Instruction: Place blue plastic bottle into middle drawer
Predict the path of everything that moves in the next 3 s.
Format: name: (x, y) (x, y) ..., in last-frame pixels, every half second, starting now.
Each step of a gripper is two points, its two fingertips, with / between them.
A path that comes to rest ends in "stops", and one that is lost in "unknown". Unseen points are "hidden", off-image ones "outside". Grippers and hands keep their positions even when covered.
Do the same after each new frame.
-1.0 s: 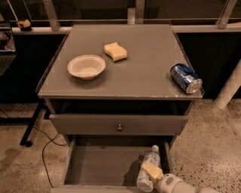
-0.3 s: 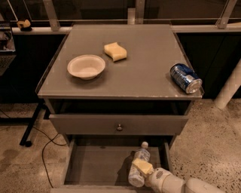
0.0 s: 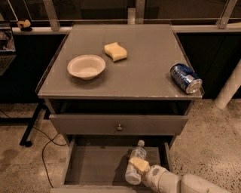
clear plastic bottle with blue label: (136, 163) (133, 159) (131, 158) (131, 158) (132, 157) stops
robot gripper: (130, 160)/(131, 168) (127, 156)/(128, 164) (125, 154)/(127, 162) (125, 154)/(127, 162) (127, 152)/(128, 161) stops

